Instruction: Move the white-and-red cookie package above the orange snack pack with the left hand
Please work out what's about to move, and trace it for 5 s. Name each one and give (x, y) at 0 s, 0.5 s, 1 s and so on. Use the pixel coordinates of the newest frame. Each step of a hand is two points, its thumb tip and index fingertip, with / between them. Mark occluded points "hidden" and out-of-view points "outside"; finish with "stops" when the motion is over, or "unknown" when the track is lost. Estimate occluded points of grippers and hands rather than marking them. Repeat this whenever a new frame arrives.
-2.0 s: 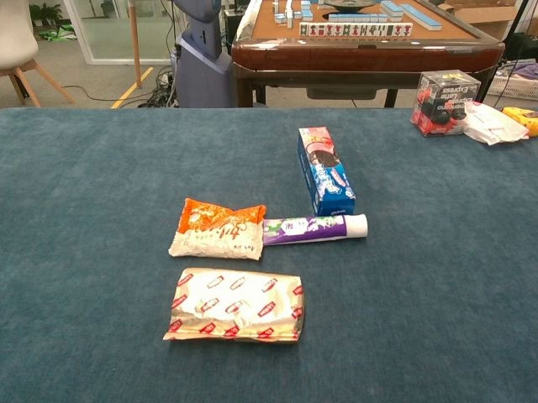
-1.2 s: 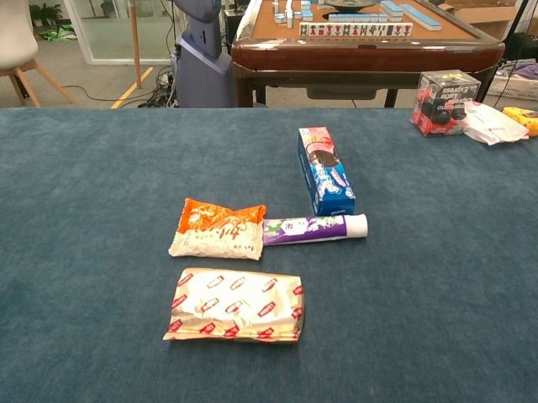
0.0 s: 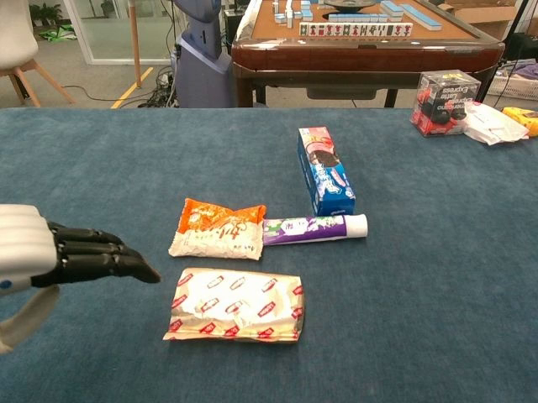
white-and-red cookie package: (236, 306) (236, 306) (236, 306) (236, 306) (236, 306) (236, 306) (236, 306) (236, 306) (236, 306) (232, 305) (213, 304)
left robot hand: (55, 289)/(158, 280) (124, 308)/(222, 297) (174, 298)/(261, 292) (214, 296)/(295, 293) (251, 292)/(329, 291) (271, 304)/(341, 303) (255, 306)/(324, 305) (240, 309)/(314, 307) (240, 309)/(312, 307) (248, 309)/(311, 309) (233, 306)/(275, 311)

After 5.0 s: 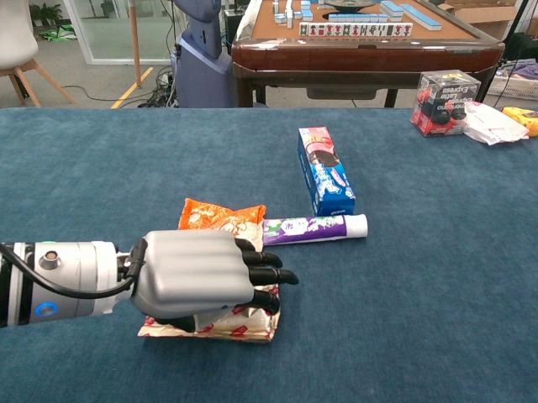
white-and-red cookie package: (213, 304) (162, 292) (126, 282) (92, 280) (68, 280) (41, 279) (31, 278) (31, 278) (31, 278) (31, 278) (35, 272)
left robot hand: (233, 306)/(275, 311) (181, 288)/(221, 294) (147, 272)/(183, 280) (118, 264)/(146, 275) (101, 259)/(122, 270) (88, 252)/(97, 267) (77, 258)/(99, 260) (48, 295)/(129, 231) (10, 321)/(105, 243) (8, 321)/(97, 241) (16, 303)/(94, 224)

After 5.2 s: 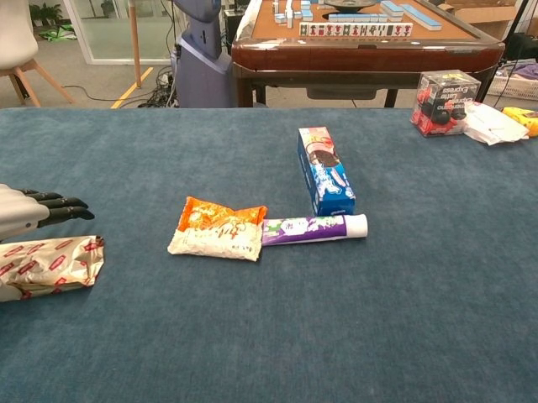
white-and-red cookie package: (37, 269) (49, 252) (65, 234) (82, 217) (94, 203) (101, 193) stops
left robot hand: (19, 296)/(93, 217) (35, 277)/(102, 202) (52, 256)/(115, 186) (71, 239)/(130, 174) (87, 223)/(142, 162) (93, 211)/(143, 149) (78, 206)/(121, 144) (49, 200)/(76, 143) (50, 212)/(58, 151) (67, 214)/(68, 160) (71, 222)/(71, 170)

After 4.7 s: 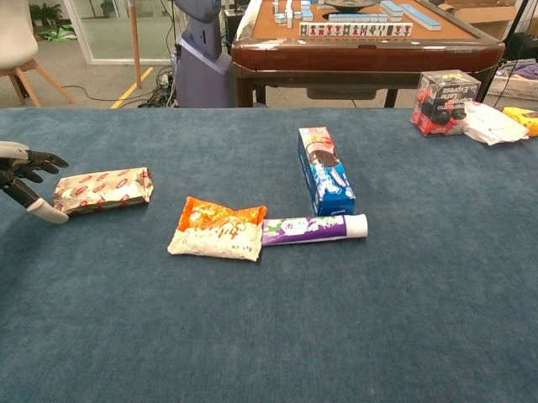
white-and-red cookie package: (103, 191) (103, 191) (113, 190) (124, 191) (134, 193) (138, 193) (138, 193) (138, 193) (151, 190) (168, 184) (180, 177)
left robot hand: (66, 219)/(67, 165) (76, 224)/(75, 174) (92, 222)/(91, 172) (102, 228)/(102, 177) (111, 234)/(113, 180) (121, 236)/(124, 180) (109, 242)/(113, 183) (110, 250)/(116, 191) (131, 244)/(134, 187) (151, 236)/(152, 181) (165, 225)/(164, 171)

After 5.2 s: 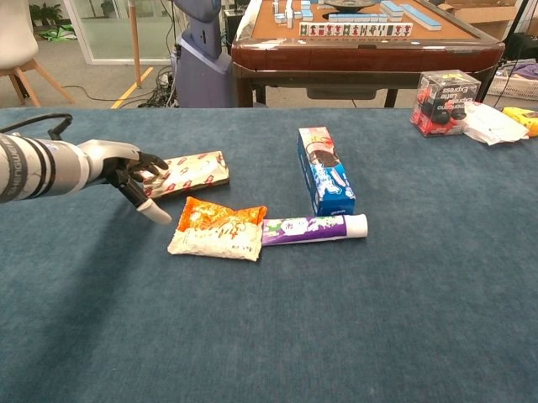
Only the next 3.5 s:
white-and-red cookie package: (184, 175) (200, 170) (219, 166) (230, 165) stops
left robot hand: (170, 220)/(167, 167) (187, 213)/(183, 160) (205, 212)/(203, 160) (214, 209)/(212, 156) (181, 204)/(186, 143) (93, 201)/(117, 123) outside outside

